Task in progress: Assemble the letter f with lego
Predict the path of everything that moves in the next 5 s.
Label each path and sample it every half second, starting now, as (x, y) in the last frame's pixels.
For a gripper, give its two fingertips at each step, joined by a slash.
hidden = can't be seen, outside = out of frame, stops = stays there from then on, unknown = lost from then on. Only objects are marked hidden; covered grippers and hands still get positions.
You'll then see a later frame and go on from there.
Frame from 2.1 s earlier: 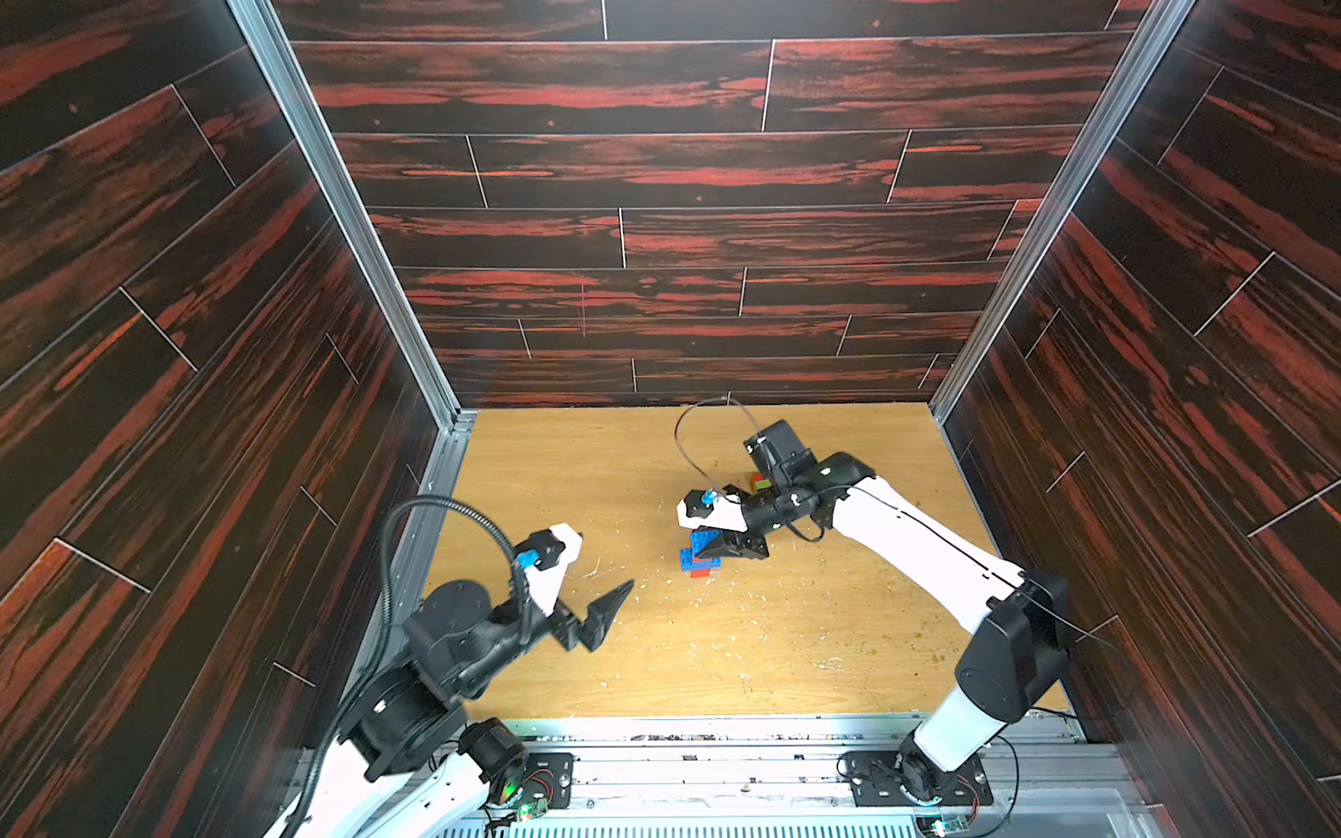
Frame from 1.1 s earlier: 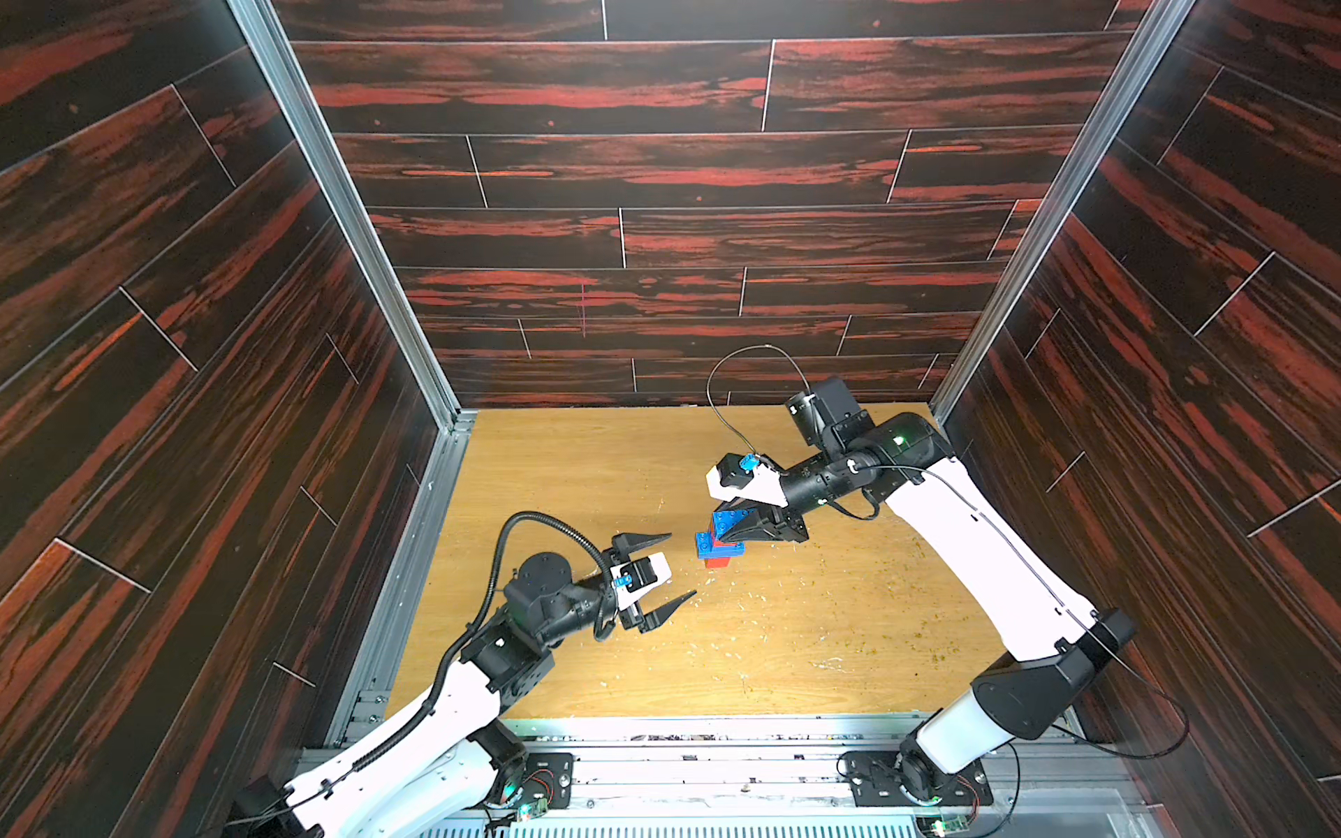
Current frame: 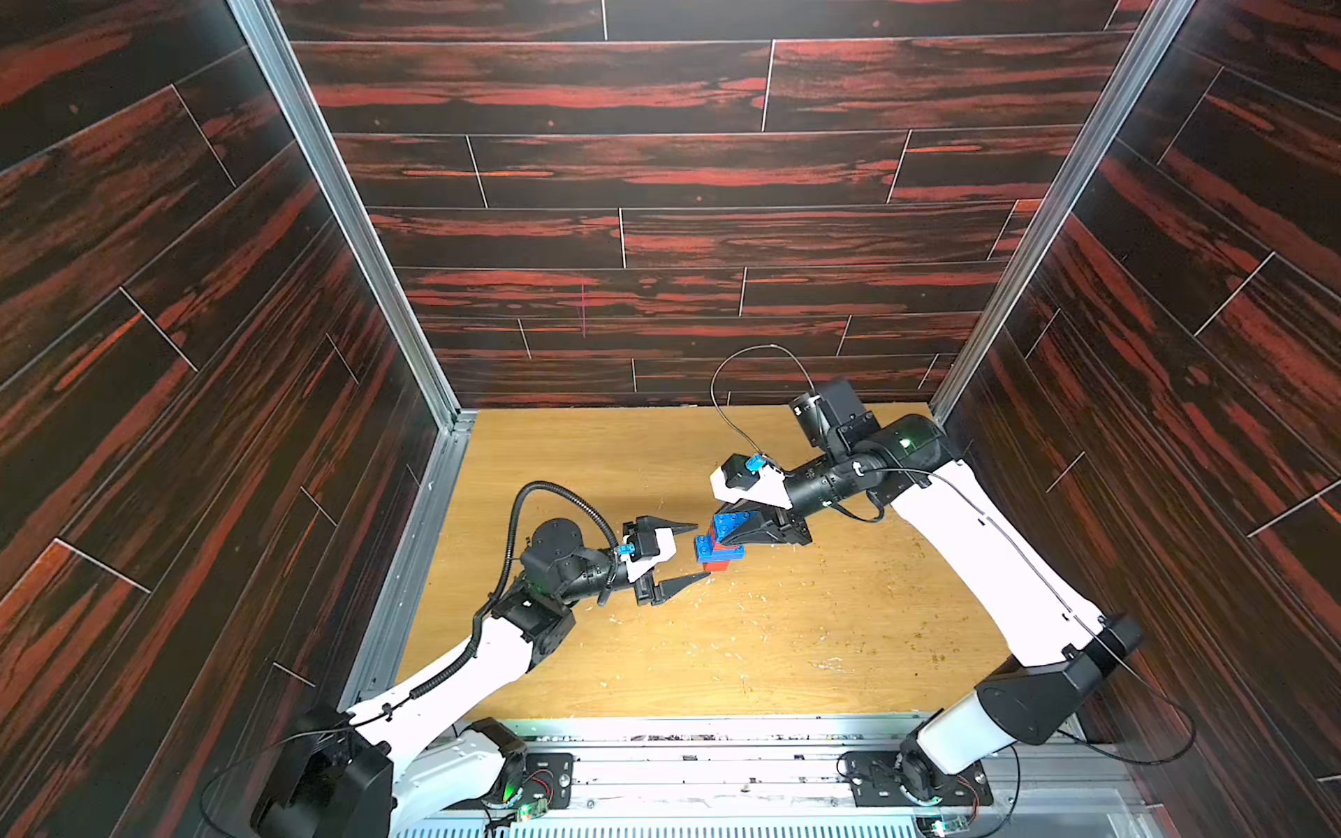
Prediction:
blue and red lego assembly: (721, 541) (721, 541) (721, 541) (721, 539) (721, 536) (721, 536) (721, 536) (719, 530) (717, 529) (701, 517) (687, 508)
robot's left gripper: (695, 525)/(707, 570) (702, 522)/(712, 563) (704, 522)/(712, 558) (707, 525)/(713, 556) (708, 530)/(712, 554) (707, 530)/(711, 554) (706, 531)/(710, 554) (701, 523)/(705, 548) (700, 525)/(705, 549) (681, 515)/(689, 535) (668, 506)/(678, 517)
robot's right gripper: (723, 541)/(718, 519) (724, 542)/(718, 520) (722, 542)/(717, 520) (722, 540)/(716, 518) (721, 540)/(716, 518) (720, 540)/(715, 518) (719, 543)/(714, 520) (721, 565)/(706, 500) (724, 566)/(711, 500) (741, 570)/(739, 503) (748, 581)/(763, 522)

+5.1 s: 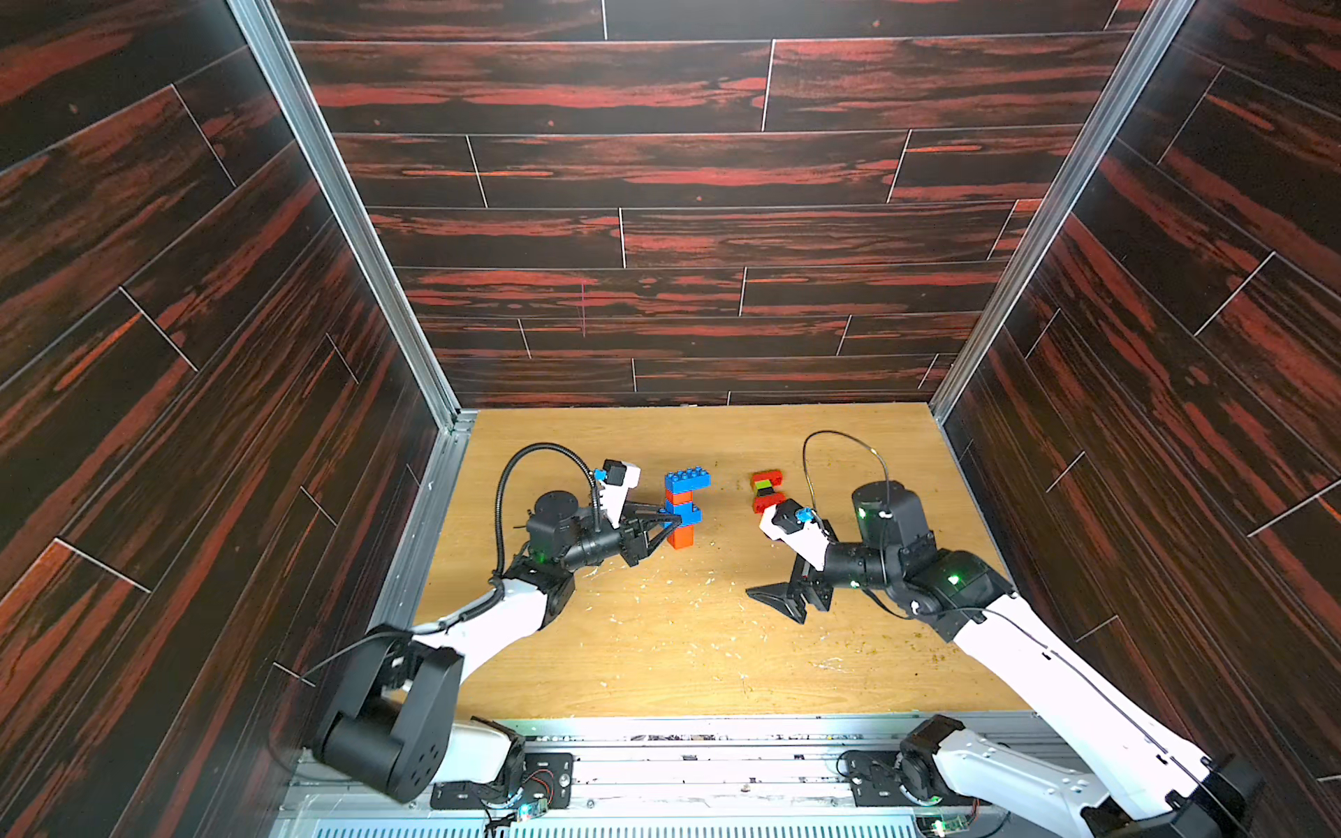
robot's left gripper: (669, 508)/(678, 516) (679, 515)/(687, 514) (685, 513)/(692, 509) (686, 511)/(693, 505) (687, 508)/(693, 500) (684, 511)/(691, 502) (683, 510)/(691, 500) (683, 510)/(695, 498) (675, 513)/(693, 503) (652, 512)/(677, 505) (575, 514)/(626, 511)
robot's right gripper: (748, 591)/(765, 536) (749, 599)/(776, 550) (730, 631)/(757, 580) (714, 644)/(741, 590) (716, 640)/(744, 587) (716, 641)/(744, 587) (715, 642)/(743, 588) (715, 644)/(743, 589) (717, 648)/(744, 593) (713, 647)/(740, 592) (729, 622)/(760, 574)

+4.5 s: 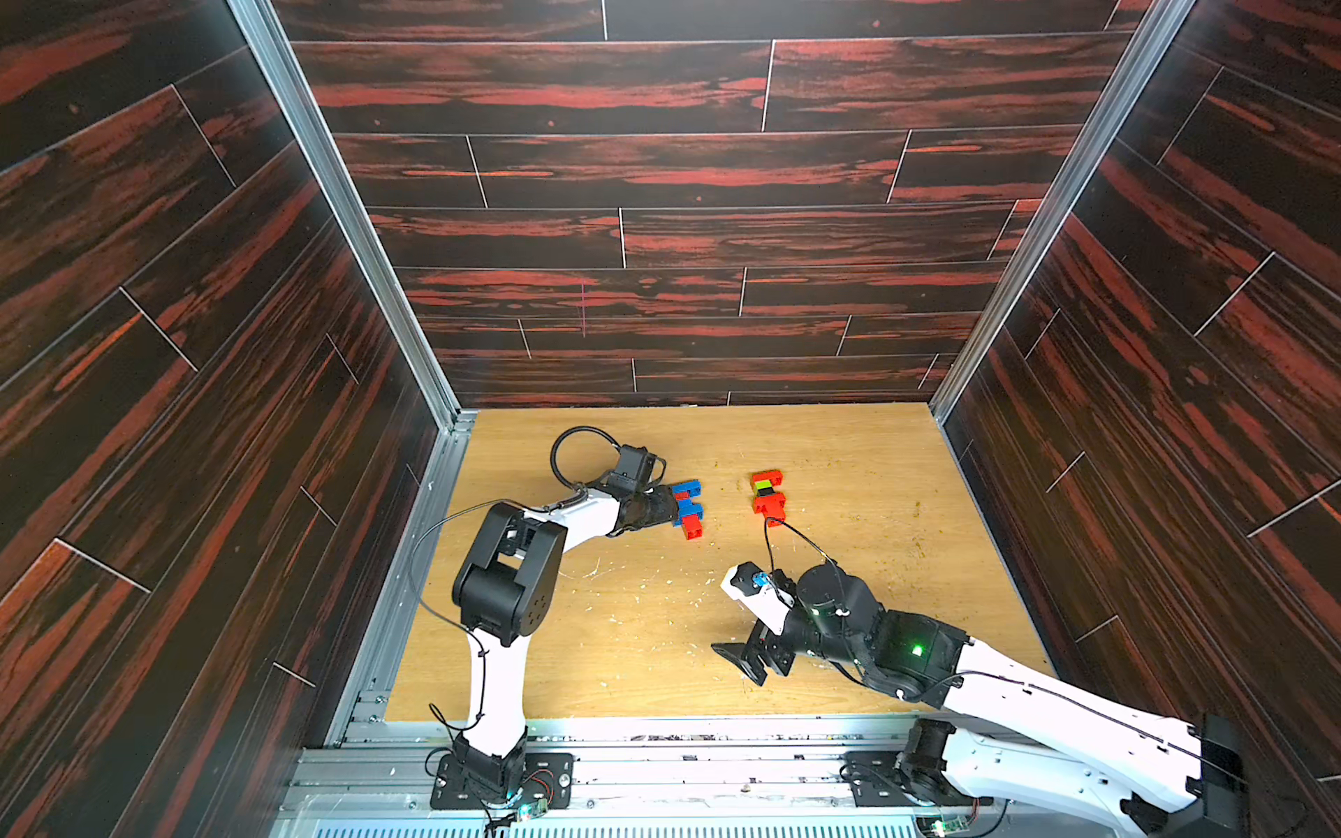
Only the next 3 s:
robot's left gripper: (652, 512)/(677, 505) (575, 514)/(626, 511) (508, 551)/(565, 549) (500, 551)/(553, 544) (495, 531)/(546, 522) stops
robot's right gripper: (713, 647)/(740, 592) (729, 622)/(760, 574) (784, 574)/(827, 548) (838, 535)/(887, 528) (852, 525)/(901, 521) stops

